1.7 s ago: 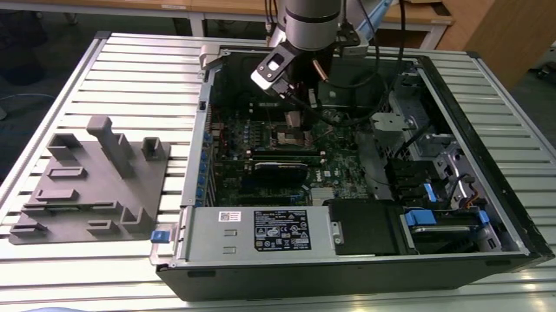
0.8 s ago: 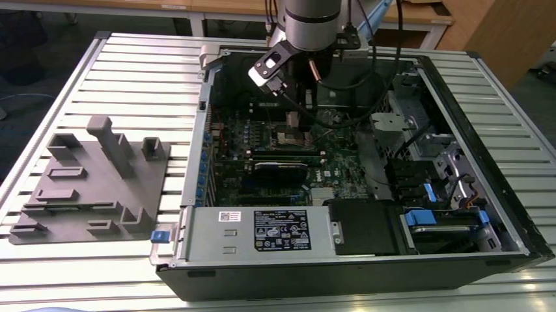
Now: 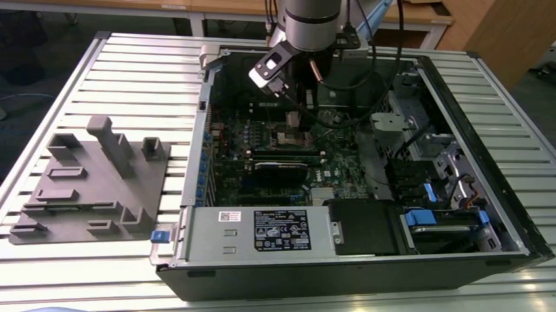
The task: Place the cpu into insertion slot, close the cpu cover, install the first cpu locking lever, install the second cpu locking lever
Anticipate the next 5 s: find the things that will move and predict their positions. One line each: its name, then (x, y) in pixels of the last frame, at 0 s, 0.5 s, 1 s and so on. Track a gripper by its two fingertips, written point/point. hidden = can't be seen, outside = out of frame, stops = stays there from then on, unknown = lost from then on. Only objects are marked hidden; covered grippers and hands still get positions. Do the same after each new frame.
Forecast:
silver CPU chip: (298, 120) (297, 119) (294, 120) (292, 122) (292, 124) (292, 125) stops
gripper: (304, 131)/(302, 114) (304, 130)/(301, 114) (300, 131)/(297, 115) (298, 134)/(296, 117) (298, 135)/(295, 119) (298, 136)/(295, 120) stops

